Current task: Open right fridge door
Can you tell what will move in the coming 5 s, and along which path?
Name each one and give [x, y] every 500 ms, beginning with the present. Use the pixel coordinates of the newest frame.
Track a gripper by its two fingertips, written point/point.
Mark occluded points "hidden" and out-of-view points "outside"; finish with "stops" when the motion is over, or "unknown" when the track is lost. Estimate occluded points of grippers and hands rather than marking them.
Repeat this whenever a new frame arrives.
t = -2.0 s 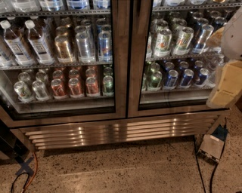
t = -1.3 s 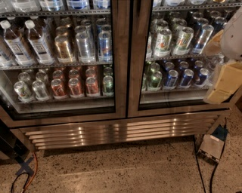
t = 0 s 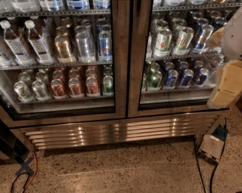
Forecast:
robot gripper: [208, 43]/[211, 106] [209, 43]/[215, 105] [211, 29]/[214, 89] [213, 7]/[210, 66] [216, 0]/[212, 51] [204, 0]/[201, 43] [200, 0]/[199, 44] [194, 18]/[193, 61] [190, 23]/[189, 67] [188, 21]/[187, 68] [181, 22]/[185, 74]

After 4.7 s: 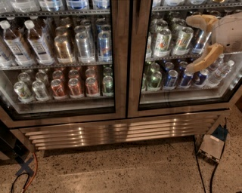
robot gripper: [187, 20]/[188, 69] [179, 23]/[183, 77] [176, 18]/[181, 70] [177, 9]/[180, 57] [177, 0]/[180, 43] [168, 0]/[171, 37] [160, 0]/[162, 32] [157, 0]/[160, 31] [155, 0]/[158, 30] [153, 0]/[157, 31] [149, 0]/[155, 33]

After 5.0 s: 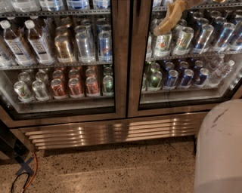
robot gripper: [149, 0]/[155, 33] [146, 0]/[153, 35] [143, 1]/[152, 39] [141, 2]/[152, 44] [139, 6]/[150, 47] [138, 7]/[150, 48] [138, 8]/[147, 42] [138, 9]/[143, 33] [138, 11]/[139, 24] [139, 10]/[139, 24] [142, 8]/[140, 25]

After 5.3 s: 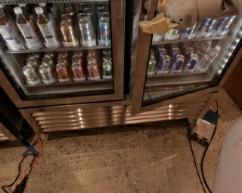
robot gripper: [145, 7]/[141, 25] [145, 7]/[141, 25] [145, 7]/[141, 25] [145, 7]/[140, 30] [145, 6]/[145, 42] [145, 6]/[148, 45] [145, 6]/[140, 38] [145, 7]/[141, 28] [145, 7]/[141, 25] [145, 8]/[143, 24] [146, 11]/[147, 23]

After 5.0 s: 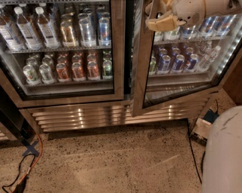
robot gripper: [146, 11]/[147, 23] [148, 13]/[150, 22] [150, 15]/[152, 21] [152, 16]/[154, 21] [156, 17]/[158, 21] [161, 16]/[162, 20] [164, 12]/[165, 18] [164, 12]/[165, 18] [164, 12]/[165, 18] [163, 12]/[162, 25] [162, 9]/[161, 28]

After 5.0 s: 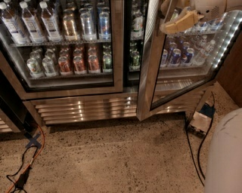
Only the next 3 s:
steel-framed glass fridge door: [187, 52] [187, 52] [185, 49] [165, 48] [149, 49] [201, 35] [201, 32]
robot gripper: [162, 9]/[161, 28] [163, 12]/[161, 24] [162, 11]/[161, 26] [159, 12]/[160, 26] [158, 13]/[160, 26] [158, 12]/[160, 28] [158, 8]/[161, 31]

